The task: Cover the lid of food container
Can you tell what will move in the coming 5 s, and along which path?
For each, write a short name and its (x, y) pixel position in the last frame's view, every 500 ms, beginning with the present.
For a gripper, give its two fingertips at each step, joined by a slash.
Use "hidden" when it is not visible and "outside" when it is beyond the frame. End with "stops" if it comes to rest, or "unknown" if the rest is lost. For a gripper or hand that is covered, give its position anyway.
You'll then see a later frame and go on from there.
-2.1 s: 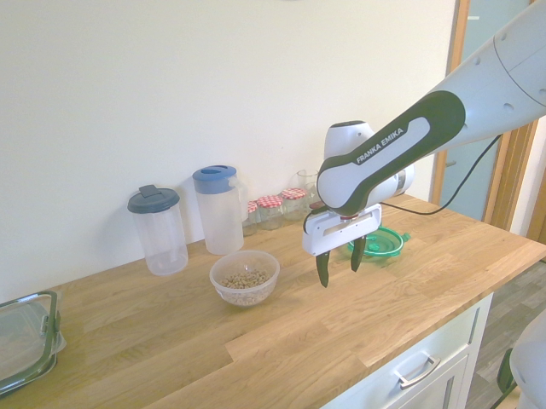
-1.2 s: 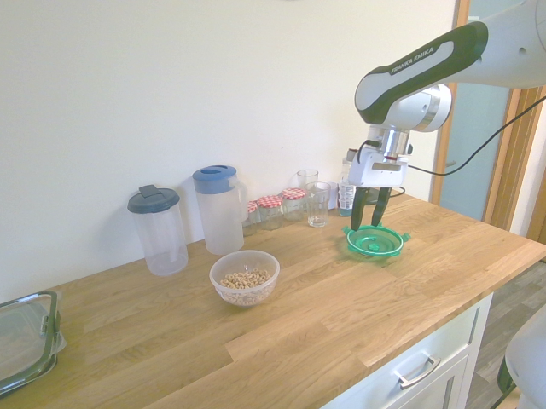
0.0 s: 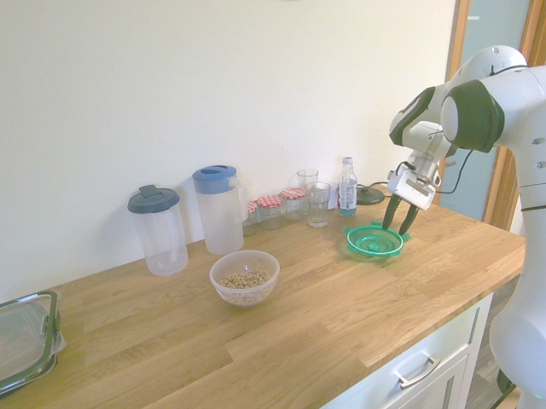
green plastic lid: (375, 242) (374, 242) (374, 243) (370, 244) (367, 245) (364, 243) (363, 240) (377, 201) (388, 181) (387, 170) (378, 161)
robot gripper: (384, 229)/(401, 235) (377, 232)/(395, 236) (373, 233)/(395, 236) (372, 237)/(392, 238) (373, 242)/(389, 240) (375, 245)/(385, 241) (375, 244)/(381, 240) (390, 201)/(395, 198) (400, 174)/(406, 169) (397, 158)/(400, 151) (384, 149)/(385, 143)

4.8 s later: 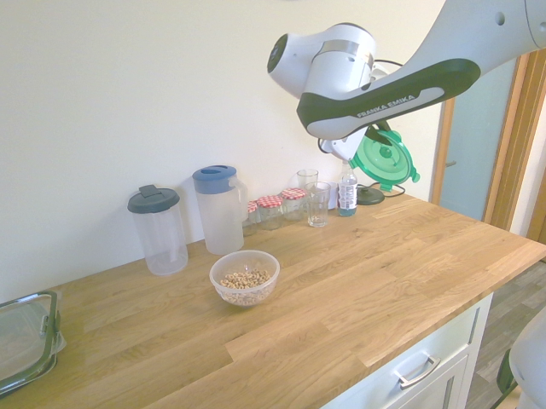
green plastic lid: (383, 158) (368, 167) (315, 193) (290, 213) (267, 232) (258, 239) (253, 244) (250, 246) (249, 247) (248, 248) (245, 251)
robot gripper: (392, 146)/(393, 139) (368, 155)/(369, 149) (305, 184)/(305, 178) (278, 207)/(279, 201) (253, 228)/(254, 222) (244, 236)/(245, 230) (239, 242)/(239, 236) (236, 244)/(237, 238) (235, 245)/(236, 239) (234, 246)/(235, 240) (232, 250)/(233, 243)

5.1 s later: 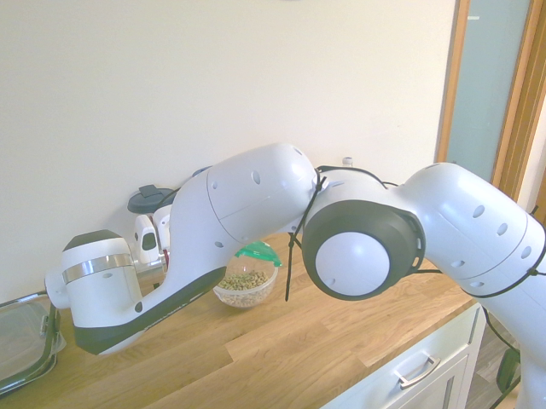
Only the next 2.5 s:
green plastic lid: (245, 252) (245, 259) (247, 267) stops
robot gripper: (231, 251)/(232, 245) (229, 267)/(229, 251) (229, 293)/(228, 251) (220, 310)/(231, 263) (236, 293)/(258, 255) (254, 273)/(284, 245)

